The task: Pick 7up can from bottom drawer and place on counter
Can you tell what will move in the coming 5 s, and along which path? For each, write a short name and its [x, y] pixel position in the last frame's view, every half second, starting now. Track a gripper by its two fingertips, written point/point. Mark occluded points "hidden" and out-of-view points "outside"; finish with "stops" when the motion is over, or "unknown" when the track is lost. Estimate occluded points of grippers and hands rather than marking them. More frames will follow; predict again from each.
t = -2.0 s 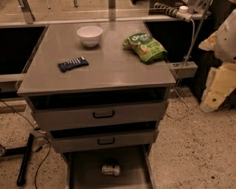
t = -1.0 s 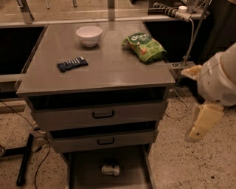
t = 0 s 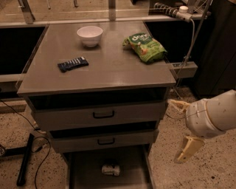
robot gripper: [168, 101]/[177, 162] [167, 105]/[175, 164] [166, 119]/[172, 171] [166, 130]/[169, 177] [165, 135]/[166, 178] [162, 137]/[163, 180] [151, 141]/[155, 182] [138, 147]/[143, 185] [134, 149]/[138, 186] [131, 151]/[135, 187] [126, 153]/[129, 187]

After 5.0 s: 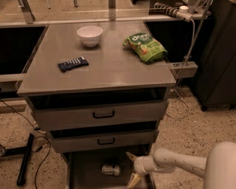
robot gripper: [126, 153]/[129, 187] [122, 154]/[124, 187] [118, 155]/[120, 186] [116, 155]/[117, 186] [114, 155]/[115, 186] [113, 157]/[113, 183] [111, 163]/[111, 178] [111, 163]/[112, 176] [111, 163]/[112, 175] [112, 164]/[113, 176] [114, 164]/[114, 176]

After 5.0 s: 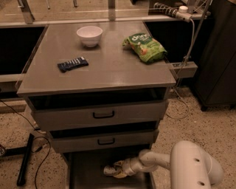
silver 7up can: [113, 171] [119, 168] [128, 164] [136, 158] [139, 155] [140, 152] [141, 149] [145, 134] [146, 109] [143, 90] [140, 86]
robot gripper: [114, 164]/[114, 176] [120, 161]/[120, 174] [129, 157]/[130, 171] [137, 151]/[137, 166] [139, 147]/[140, 163] [140, 144]/[141, 161] [142, 140]/[144, 159] [145, 123]/[148, 144] [146, 97]/[152, 120] [143, 77]/[148, 102] [139, 73]/[145, 97]

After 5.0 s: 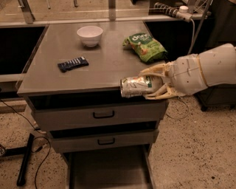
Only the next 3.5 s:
silver 7up can: [140, 86] [128, 71] [116, 58] [114, 53] [116, 51] [115, 52] stops
robot gripper: [139, 73]/[145, 97] [128, 59]/[134, 80] [117, 47]/[121, 66] [117, 42]/[117, 60] [119, 42]/[117, 57] [118, 43]/[116, 57] [118, 44]/[115, 57] [118, 44]/[115, 61]

